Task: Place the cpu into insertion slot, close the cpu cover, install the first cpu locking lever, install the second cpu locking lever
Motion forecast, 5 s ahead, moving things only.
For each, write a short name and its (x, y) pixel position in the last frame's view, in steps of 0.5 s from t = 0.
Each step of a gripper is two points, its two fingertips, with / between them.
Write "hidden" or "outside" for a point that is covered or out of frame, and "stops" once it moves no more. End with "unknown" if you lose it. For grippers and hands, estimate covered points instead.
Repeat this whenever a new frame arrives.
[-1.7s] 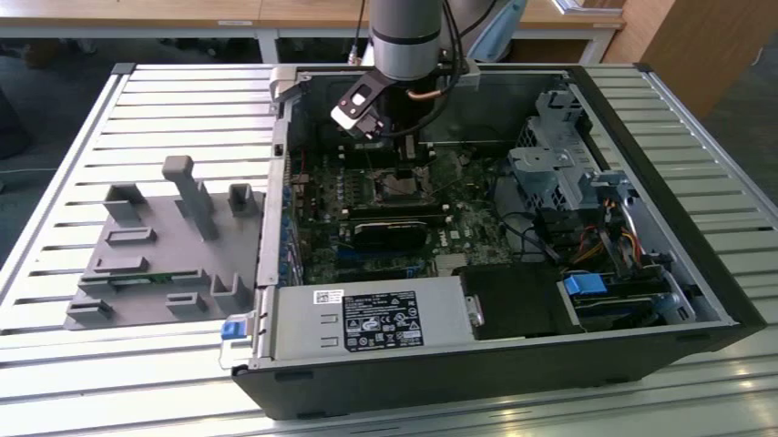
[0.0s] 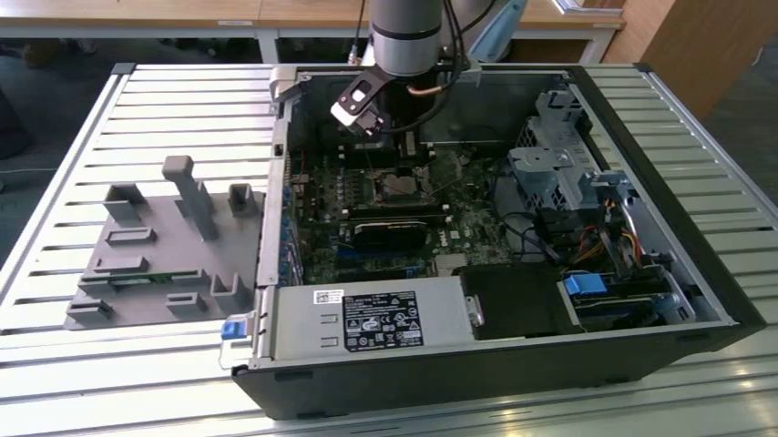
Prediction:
gripper: (410, 195)/(410, 194) (410, 193)/(410, 193) (410, 191)/(410, 190) (410, 186)/(410, 186) (411, 181)/(411, 181) (411, 174)/(411, 173) (412, 172)/(412, 172) (414, 178)/(413, 178) (415, 178)/(415, 178) (426, 176)/(426, 175) (438, 175)/(438, 174)

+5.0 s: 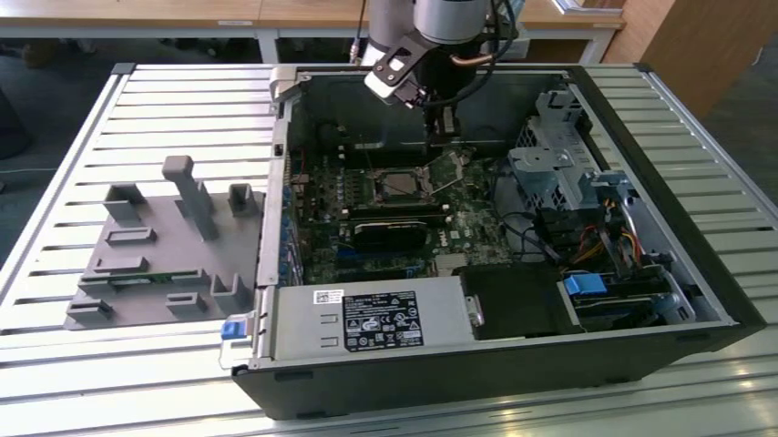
gripper: (438, 175)/(438, 174) (444, 175)/(444, 174) (448, 175)/(448, 174) (454, 175)/(454, 174) (458, 175)/(458, 175) (463, 175)/(463, 175) (466, 175)/(466, 175) (468, 175)/(468, 175) stops

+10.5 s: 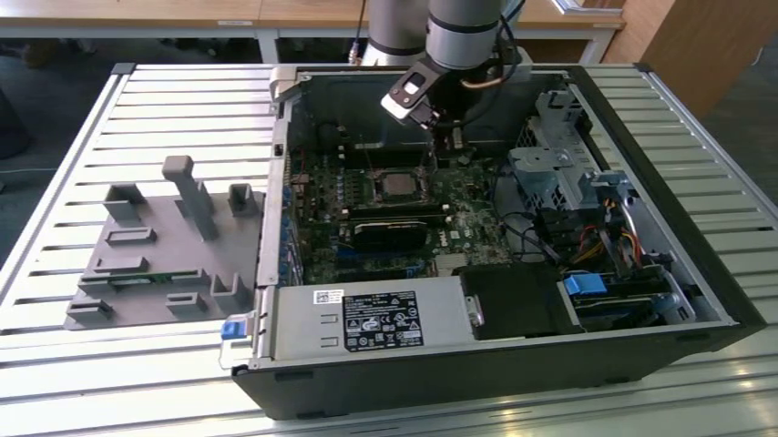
metal CPU socket cover: (429, 165) (426, 165) (422, 165) (418, 165) (415, 165) (415, 165) (412, 166) (409, 169) (405, 175) (402, 180) (401, 182)
gripper: (448, 184)/(447, 184) (438, 185)/(438, 185) (432, 186)/(432, 186) (427, 188)/(427, 187) (424, 190)/(424, 190) (422, 191)/(422, 191) (419, 192)/(418, 191) (416, 192)/(416, 192) (412, 192)/(412, 192) stops

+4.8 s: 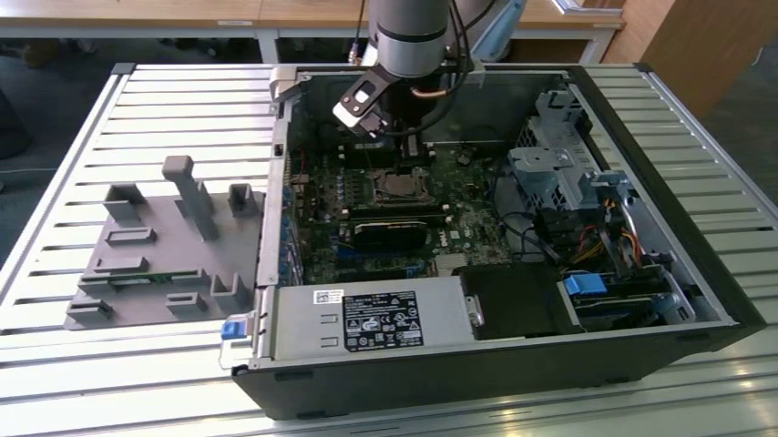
gripper: (409, 193)/(409, 192) (409, 192)/(409, 192) (410, 188)/(409, 188) (410, 182)/(410, 182) (410, 176)/(410, 176) (410, 168)/(410, 168) (411, 160)/(411, 160) stops

